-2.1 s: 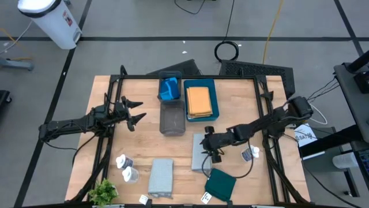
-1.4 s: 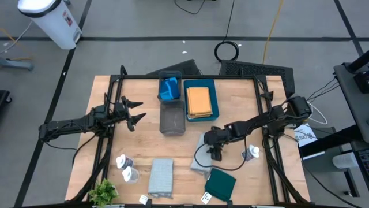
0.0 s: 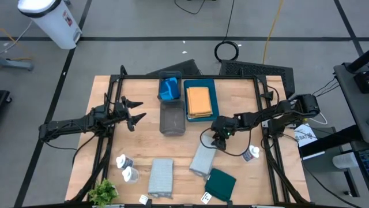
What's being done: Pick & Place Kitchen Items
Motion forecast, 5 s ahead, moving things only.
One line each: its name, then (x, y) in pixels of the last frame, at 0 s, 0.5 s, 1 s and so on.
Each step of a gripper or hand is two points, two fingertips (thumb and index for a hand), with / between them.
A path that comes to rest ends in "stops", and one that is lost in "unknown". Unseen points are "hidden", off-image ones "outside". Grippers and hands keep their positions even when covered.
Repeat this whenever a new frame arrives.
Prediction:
light grey folded towel: (204, 155) (204, 156) (204, 157) (203, 156) (201, 152) (197, 144) (198, 130) (204, 115) (203, 112) (202, 108) (201, 106)
robot's right gripper: (211, 144)/(212, 139) (211, 144)/(211, 139) (209, 143)/(209, 141) (209, 142)/(209, 142) (202, 136)/(202, 136) (198, 132)/(198, 132) (206, 118)/(206, 118) (209, 101)/(209, 101) (203, 93)/(203, 93) (200, 91)/(200, 91) (200, 90)/(200, 90)

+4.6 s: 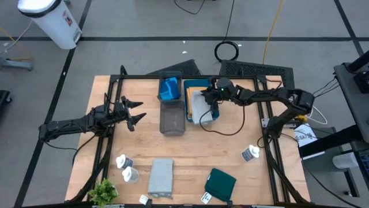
human hand: outside outside outside (230, 207)/(232, 203) (222, 207)/(228, 202) stops

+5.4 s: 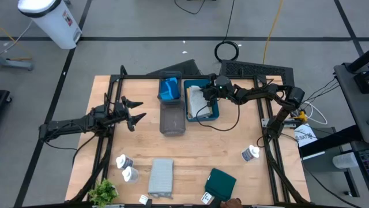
dark green towel with tag: (220, 185) (220, 185) (220, 185) (220, 185) (220, 185) (220, 185) (220, 185) (220, 185) (220, 185) (219, 184) (213, 173)
robot's right gripper: (199, 86)/(199, 86) (199, 87)/(199, 85) (199, 88)/(199, 84) (197, 89)/(198, 85) (190, 100)/(191, 96) (186, 115)/(186, 110) (186, 139)/(185, 133) (204, 164)/(202, 158) (216, 180)/(212, 175) (217, 179)/(214, 176) (209, 162)/(207, 160)

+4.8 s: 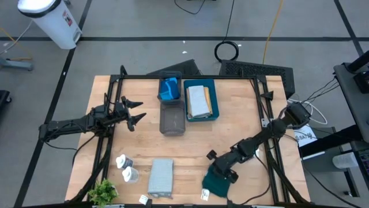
dark green towel with tag: (216, 181) (207, 160) (208, 160) (208, 160) (208, 160) (208, 160) (207, 160) (206, 156) (204, 149) (202, 141) (202, 134)
robot's right gripper: (214, 172)/(212, 170) (205, 155)/(204, 152) (215, 152)/(214, 146) (215, 153)/(216, 146) (213, 157)/(213, 150) (212, 152)/(212, 149) (212, 151)/(212, 150) (209, 144)/(209, 144) (208, 140)/(208, 140) (209, 134)/(209, 134) (208, 129)/(208, 129)

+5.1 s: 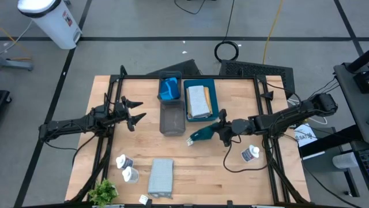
dark green towel with tag: (203, 133) (201, 129) (202, 131) (202, 131) (201, 130) (202, 128) (202, 120) (206, 122) (223, 142) (220, 140) (213, 132)
robot's right gripper: (209, 127)/(209, 127) (209, 121)/(209, 121) (209, 123)/(209, 123) (209, 122)/(209, 122) (209, 122)/(209, 122) (210, 120)/(210, 120) (211, 112)/(211, 112) (210, 110)/(210, 110) (223, 128)/(223, 128) (243, 141)/(243, 141) (220, 128)/(220, 128)

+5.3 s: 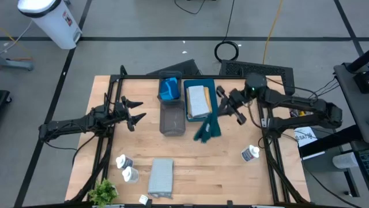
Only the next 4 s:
dark green towel with tag: (209, 127) (201, 101) (203, 108) (206, 122) (210, 137) (211, 144) (204, 122) (202, 111) (200, 104)
robot's right gripper: (213, 114)/(213, 114) (208, 94)/(208, 94) (207, 101)/(207, 101) (210, 122)/(210, 122) (211, 123)/(211, 123) (212, 134)/(212, 134) (207, 114)/(207, 114) (202, 99)/(202, 99) (201, 93)/(201, 93)

